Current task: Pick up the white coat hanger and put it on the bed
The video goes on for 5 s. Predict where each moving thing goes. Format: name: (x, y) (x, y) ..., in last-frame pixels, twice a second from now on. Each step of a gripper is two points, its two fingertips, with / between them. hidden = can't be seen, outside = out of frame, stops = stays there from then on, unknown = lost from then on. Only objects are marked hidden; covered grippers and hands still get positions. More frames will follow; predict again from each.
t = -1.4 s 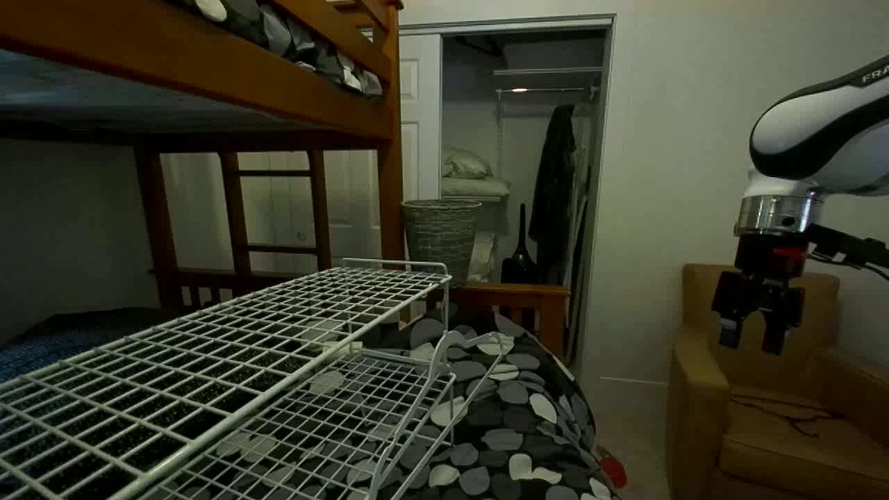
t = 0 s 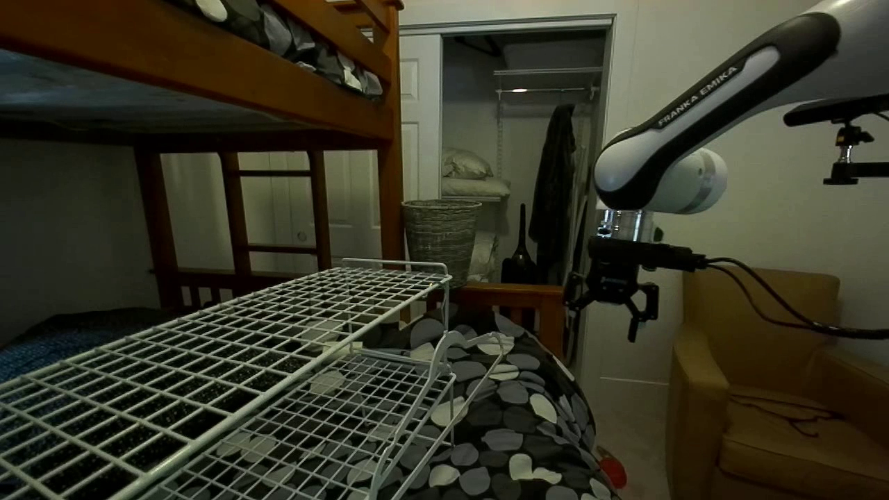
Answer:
gripper: (631, 341)/(579, 333) (581, 337)/(533, 328) (555, 331)/(509, 322) (553, 333)/(507, 323) (542, 339)/(497, 328) (526, 337)/(484, 325) (506, 344)/(468, 334) (485, 352)/(471, 349) (476, 346)/(475, 345) (479, 340)/(478, 339) (490, 336)/(488, 335)

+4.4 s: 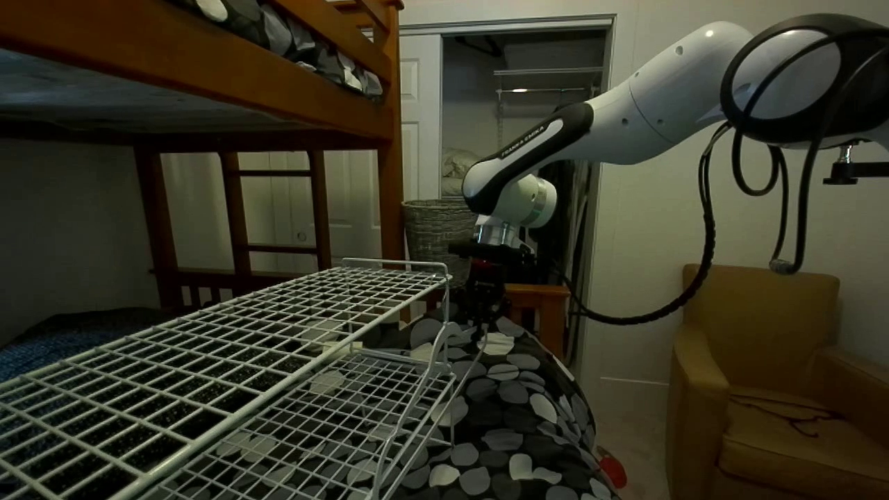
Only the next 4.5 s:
white coat hanger: (426, 404) (434, 400) (436, 407) (437, 409) (438, 411) (454, 411) (470, 411) (468, 410) (457, 400) (464, 378)
gripper: (478, 341)/(477, 341) (487, 336)/(485, 336) (499, 346)/(497, 346) (501, 350)/(499, 350) (508, 356)/(506, 355) (528, 361)/(526, 361) (542, 356)/(540, 356) (538, 364)/(536, 364) (531, 350)/(529, 350) (528, 333)/(526, 333)

